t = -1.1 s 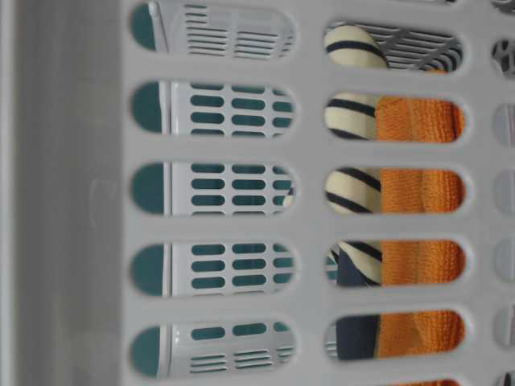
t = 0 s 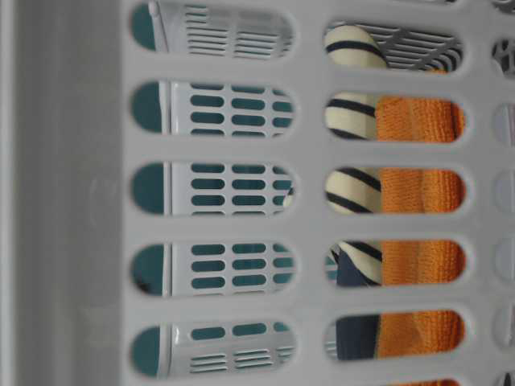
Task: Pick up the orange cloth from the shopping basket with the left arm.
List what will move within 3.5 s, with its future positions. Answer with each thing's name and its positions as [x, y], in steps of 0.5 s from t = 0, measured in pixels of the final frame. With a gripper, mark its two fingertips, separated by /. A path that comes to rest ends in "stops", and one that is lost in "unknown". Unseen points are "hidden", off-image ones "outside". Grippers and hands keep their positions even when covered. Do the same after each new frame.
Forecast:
orange cloth: [426, 230] [426, 230] [427, 231] [430, 233] [328, 231] hidden hidden hidden
black robot gripper: [147, 284]/[150, 291] [279, 245]/[279, 258] [397, 223]/[396, 238] [475, 211]/[472, 228] [353, 206]/[348, 227] outside outside outside

